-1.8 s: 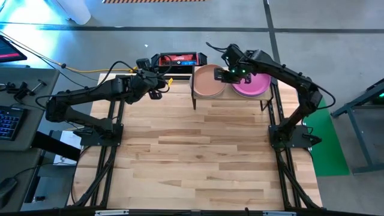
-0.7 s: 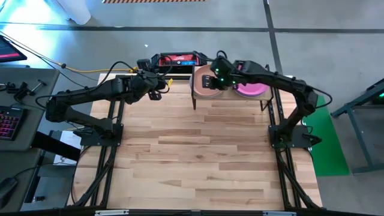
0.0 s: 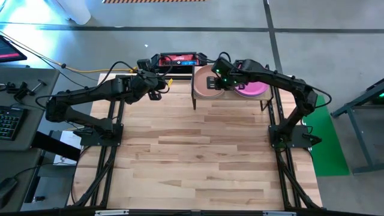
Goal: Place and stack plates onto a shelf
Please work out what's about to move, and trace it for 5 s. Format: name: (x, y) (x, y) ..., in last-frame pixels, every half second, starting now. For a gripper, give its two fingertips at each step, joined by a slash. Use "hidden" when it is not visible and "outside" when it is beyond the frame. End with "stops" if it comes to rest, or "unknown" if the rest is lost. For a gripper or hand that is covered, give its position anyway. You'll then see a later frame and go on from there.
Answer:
robot's left gripper: (158, 69)/(160, 74) (158, 69)/(160, 74) (158, 70)/(160, 74) (158, 70)/(160, 74) (157, 72)/(159, 77) (146, 71)/(149, 76) (125, 72)/(128, 76) (132, 89)/(134, 93) (146, 99)/(148, 102) (150, 103)/(151, 107) (150, 104)/(152, 107)
robot's right gripper: (216, 87)/(221, 87) (222, 83)/(227, 84) (223, 83)/(227, 84) (222, 85)/(226, 86) (217, 77)/(222, 76) (217, 73)/(221, 70) (235, 82)/(237, 79) (241, 100)/(242, 96) (237, 110)/(237, 106) (235, 116)/(235, 112) (235, 122)/(235, 118)

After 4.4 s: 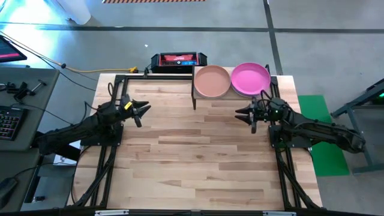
robot's left gripper: (149, 103)/(151, 106) (150, 104)/(152, 107) (149, 103)/(151, 106) (150, 103)/(151, 106) (151, 106)/(152, 110) (152, 111)/(152, 115) (151, 113)/(152, 117) stops
robot's right gripper: (235, 115)/(235, 111) (235, 121)/(235, 117) (235, 118)/(236, 115) (235, 118)/(236, 114) (237, 117)/(237, 113) (243, 124)/(242, 120) stops

